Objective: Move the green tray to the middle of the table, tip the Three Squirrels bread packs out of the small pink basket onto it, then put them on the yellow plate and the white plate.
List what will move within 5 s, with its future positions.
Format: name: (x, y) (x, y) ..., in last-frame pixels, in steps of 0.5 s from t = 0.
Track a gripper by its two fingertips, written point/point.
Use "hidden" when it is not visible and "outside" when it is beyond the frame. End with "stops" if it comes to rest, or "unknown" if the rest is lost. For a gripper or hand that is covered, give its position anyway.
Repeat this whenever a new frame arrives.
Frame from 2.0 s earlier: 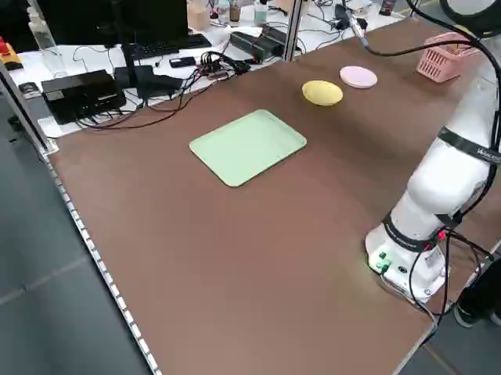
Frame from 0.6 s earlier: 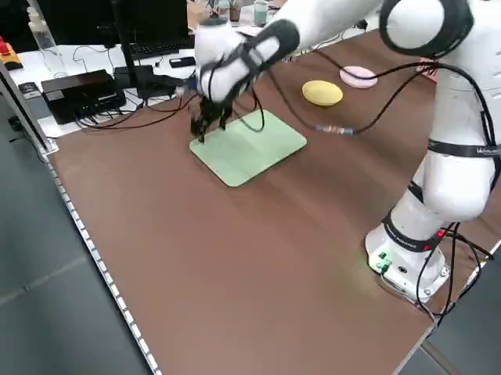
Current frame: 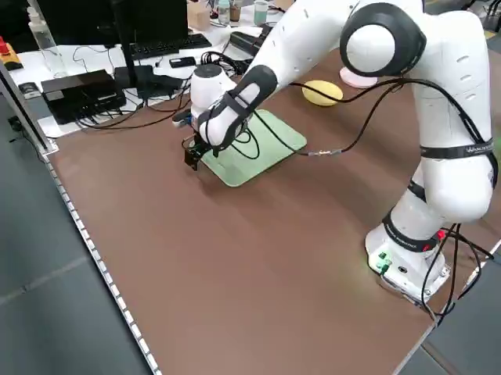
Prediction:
green tray: (248, 147) (249, 147) (250, 148) (251, 148) (282, 150) (313, 152) (344, 141) (374, 126) (386, 119) stops
left gripper: (195, 170)/(216, 156) (200, 169)/(215, 160) (205, 169)/(213, 163) (210, 169)/(212, 166) (238, 165)/(241, 163) (266, 162)/(269, 160) (301, 150)/(304, 148) (338, 135)/(341, 133) (354, 127)/(357, 125) (356, 123)/(359, 121) (339, 109)/(359, 99)

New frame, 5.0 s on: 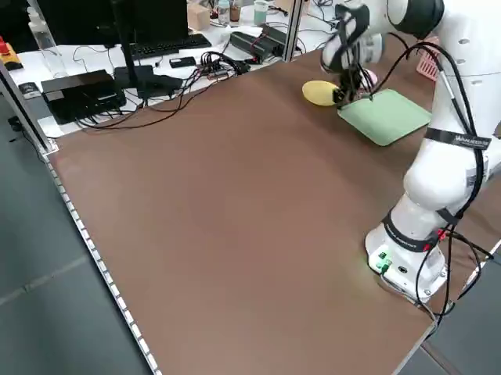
left gripper: (339, 109)/(359, 99) (294, 53)/(314, 45) (270, 24)/(292, 19) (261, 22)/(283, 16) (256, 19)/(278, 12) (264, 16)/(286, 8) (268, 17)/(289, 9) (270, 19)/(292, 11) (273, 21)/(294, 13) stops
right gripper: outside outside (423, 55)/(445, 45) (423, 56)/(445, 46) (424, 57)/(446, 47) (429, 54)/(451, 45) (431, 53)/(453, 44) (433, 52)/(454, 43) (435, 51)/(456, 42) stops

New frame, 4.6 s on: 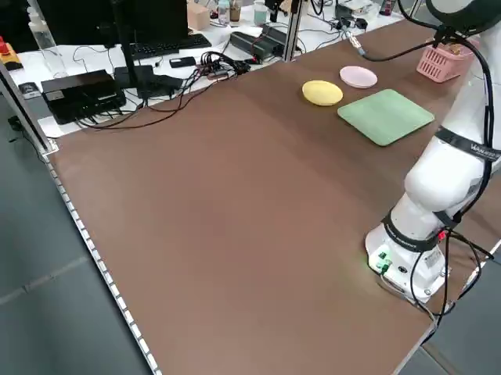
right gripper: (434, 48)/(456, 39) (433, 47)/(455, 39) (432, 47)/(454, 39) (432, 50)/(454, 41) (433, 52)/(454, 44) (432, 55)/(454, 46) (431, 58)/(453, 48) (432, 58)/(452, 49) (433, 56)/(450, 48) (435, 53)/(448, 48) (436, 54)/(446, 50)

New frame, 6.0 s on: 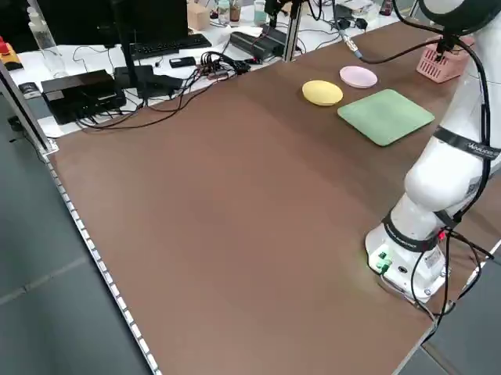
small pink basket: (449, 58) (447, 56) (446, 54) (439, 46) (431, 38) (422, 37) (412, 47) (401, 57) (395, 65) (393, 70) (392, 75)
right gripper: (438, 61)/(441, 59) (439, 58)/(442, 57) (440, 55)/(443, 54) (435, 45)/(438, 43) (429, 32)/(432, 31) (422, 27)/(425, 27) (415, 33)/(418, 33) (408, 39)/(411, 39) (404, 45)/(407, 44) (404, 49)/(407, 48) (403, 53)/(406, 52)

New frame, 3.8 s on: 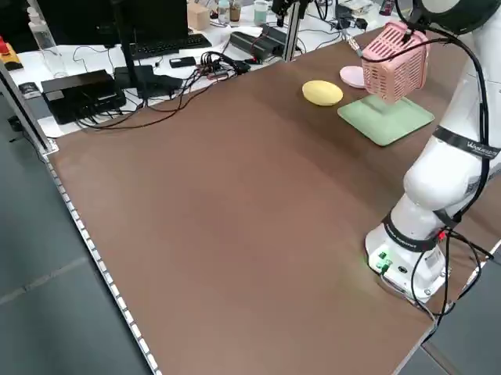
small pink basket: (395, 63) (394, 68) (392, 73) (392, 76) (393, 77) (393, 77) (393, 80) (391, 85) (390, 88) stops
right gripper: (404, 43)/(407, 42) (404, 47)/(407, 46) (403, 51)/(406, 51) (405, 54)/(408, 53) (408, 53)/(411, 52) (412, 53)/(415, 52) (413, 56)/(416, 55) (413, 61)/(416, 61) stops

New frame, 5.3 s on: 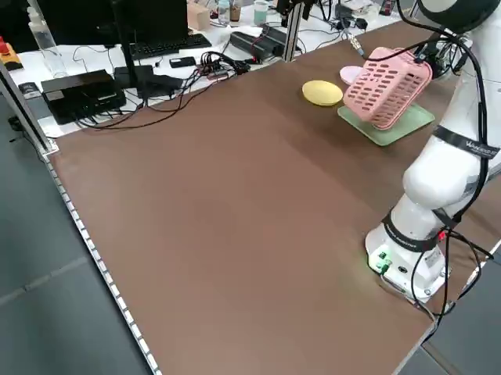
small pink basket: (387, 87) (389, 86) (390, 85) (390, 84) (390, 83) (389, 81) (386, 79) (383, 76) (380, 73) (378, 75) (376, 79)
right gripper: (414, 61)/(416, 63) (416, 61)/(418, 63) (417, 61)/(420, 63) (419, 60)/(421, 62) (418, 58)/(420, 60) (417, 56)/(420, 58) (416, 53)/(418, 55) (413, 50)/(416, 52) (411, 47)/(413, 49) (408, 49)/(411, 51) (406, 52)/(408, 55)

